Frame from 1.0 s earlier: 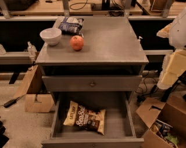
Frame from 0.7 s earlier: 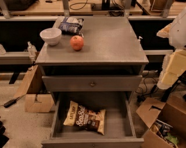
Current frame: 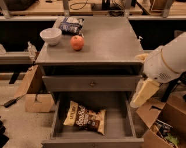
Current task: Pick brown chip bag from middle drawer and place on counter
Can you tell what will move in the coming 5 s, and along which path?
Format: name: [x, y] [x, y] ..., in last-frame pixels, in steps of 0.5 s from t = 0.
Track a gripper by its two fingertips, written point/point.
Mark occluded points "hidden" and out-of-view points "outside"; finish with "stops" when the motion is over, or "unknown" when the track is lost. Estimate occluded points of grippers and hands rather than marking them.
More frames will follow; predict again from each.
robot gripper: [133, 105]/[135, 57] [116, 110]/[122, 70] [109, 108]/[118, 72] [107, 113]/[116, 77] [101, 125]/[112, 92] [96, 128]/[106, 99] [90, 129]/[99, 103] [87, 128]/[94, 106] [87, 124]/[90, 111] [87, 120]/[89, 113] [87, 119]/[89, 114]

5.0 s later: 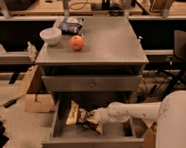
brown chip bag: [85, 118] [85, 118] [85, 119] [91, 110] [95, 90] [100, 65] [101, 56] [105, 52] [117, 40] [123, 30] [124, 23]
robot gripper: [87, 119]/[89, 114] [88, 119]/[89, 114] [90, 119]/[91, 113] [96, 111]/[99, 104] [102, 92]/[106, 84] [107, 68]/[112, 60] [109, 59]/[115, 51] [112, 54]/[118, 47] [121, 40]/[126, 35] [126, 30]/[130, 24] [128, 23]/[131, 18]

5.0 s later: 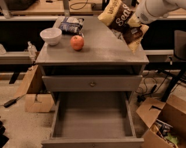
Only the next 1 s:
brown chip bag: [124, 23] [120, 29] [115, 42]
robot gripper: [128, 23]/[131, 18] [125, 28]/[130, 16] [120, 38]/[130, 13]

